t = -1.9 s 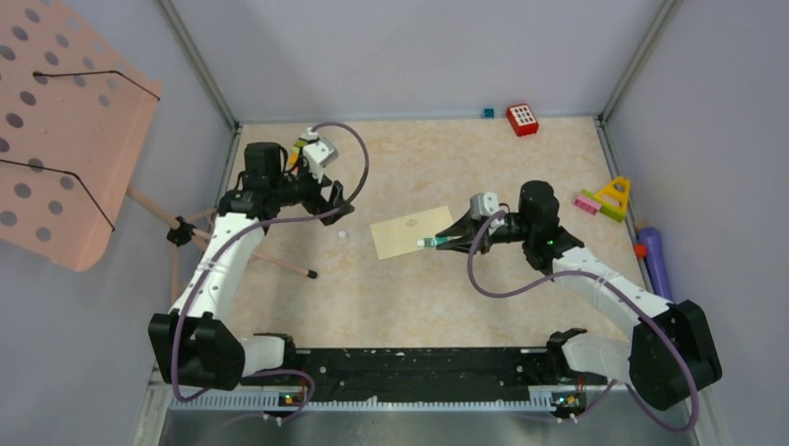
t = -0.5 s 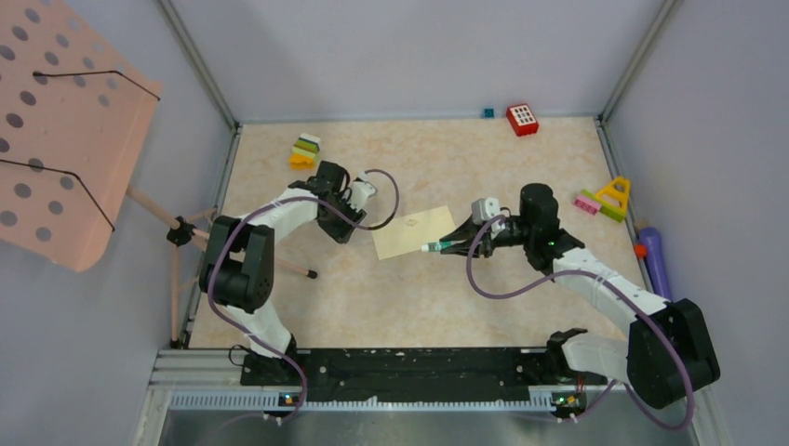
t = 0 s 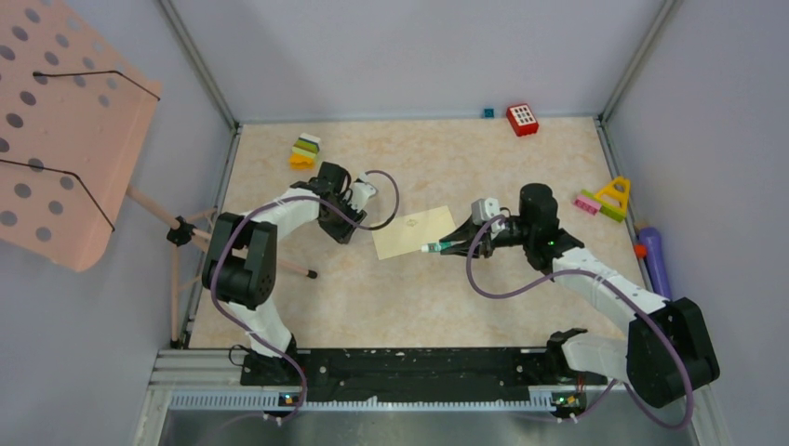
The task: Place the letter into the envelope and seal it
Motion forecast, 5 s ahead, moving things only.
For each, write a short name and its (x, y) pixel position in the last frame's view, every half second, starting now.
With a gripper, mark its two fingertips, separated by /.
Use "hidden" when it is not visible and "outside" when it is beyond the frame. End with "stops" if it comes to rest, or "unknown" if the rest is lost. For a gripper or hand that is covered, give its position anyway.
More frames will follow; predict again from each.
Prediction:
green and white glue stick: (436, 246) (436, 248) (436, 249) (439, 241) (441, 233) (446, 221) stops
small white cap: hidden hidden hidden (399, 184) (409, 201) (420, 206) (424, 210) (426, 211) (427, 212) stops
robot's left gripper: (339, 233)/(348, 241) (340, 232)/(348, 240) (343, 234)/(347, 238) (373, 193)/(377, 198) (408, 200)/(408, 202) (419, 203)/(418, 205) (424, 208)/(423, 210) (425, 209)/(424, 211) (427, 211)/(426, 213) stops
robot's right gripper: (440, 248)/(439, 242) (440, 249)/(439, 242) (440, 250)/(439, 243) (439, 245)/(438, 239) (445, 233)/(445, 227) (448, 221)/(449, 215) (448, 218)/(450, 212) (448, 220)/(449, 213) stops

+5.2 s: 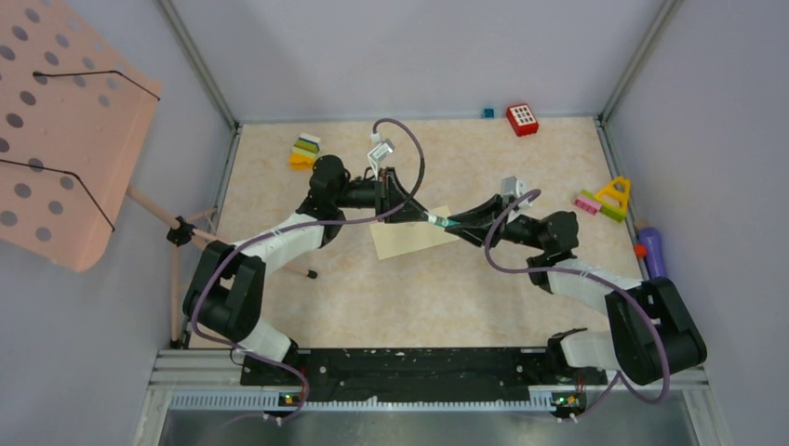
green and white glue stick: (444, 222) (444, 224) (444, 229) (451, 223) (468, 201) (477, 199) (481, 208) stops
small white cap: (430, 217) (433, 220) (436, 224) (445, 217) (461, 194) (471, 192) (477, 200) stops
robot's left gripper: (429, 214)/(429, 217) (433, 219)/(433, 221) (435, 223)/(435, 225) (440, 224)/(441, 236) (371, 162)/(384, 177) (348, 227)/(369, 238) (360, 233)/(382, 240) (369, 227)/(391, 232) (375, 221)/(397, 227) (365, 208)/(389, 217) (289, 161)/(327, 176)
robot's right gripper: (445, 224)/(446, 219) (445, 226)/(446, 221) (443, 231)/(444, 226) (443, 221)/(444, 216) (466, 196)/(470, 193) (485, 216)/(490, 216) (486, 217)/(491, 217) (482, 217)/(493, 216) (480, 217)/(494, 217) (475, 211)/(499, 208) (498, 164)/(536, 151)

